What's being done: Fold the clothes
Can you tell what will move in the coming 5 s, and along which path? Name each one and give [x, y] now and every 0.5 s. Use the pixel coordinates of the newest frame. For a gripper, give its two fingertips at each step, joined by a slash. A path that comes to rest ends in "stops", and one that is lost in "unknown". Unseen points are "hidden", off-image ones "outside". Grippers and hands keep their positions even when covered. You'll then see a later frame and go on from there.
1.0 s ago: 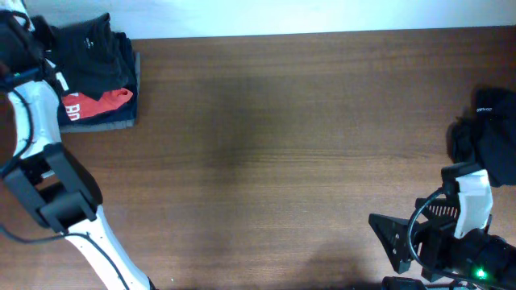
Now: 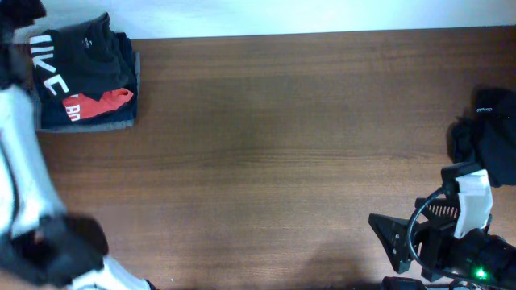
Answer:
robot's left gripper: outside [22, 104]/[88, 102] [123, 244]/[196, 284] [175, 235]/[214, 271] [177, 237]/[216, 276] [161, 231]/[206, 263] [129, 191]/[184, 222] [146, 162]/[194, 183] [136, 168]/[185, 180] [127, 180]/[172, 179] [126, 186]/[170, 184]

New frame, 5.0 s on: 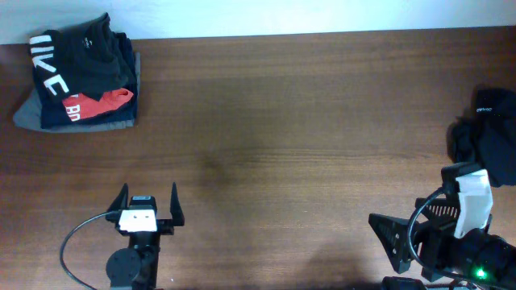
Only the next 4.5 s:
robot's right gripper: [372, 215]/[415, 200] [372, 214]/[415, 200] [372, 214]/[415, 200] [385, 203]/[438, 186] [356, 187]/[400, 169] [357, 177]/[400, 166] [362, 177]/[404, 171] stops

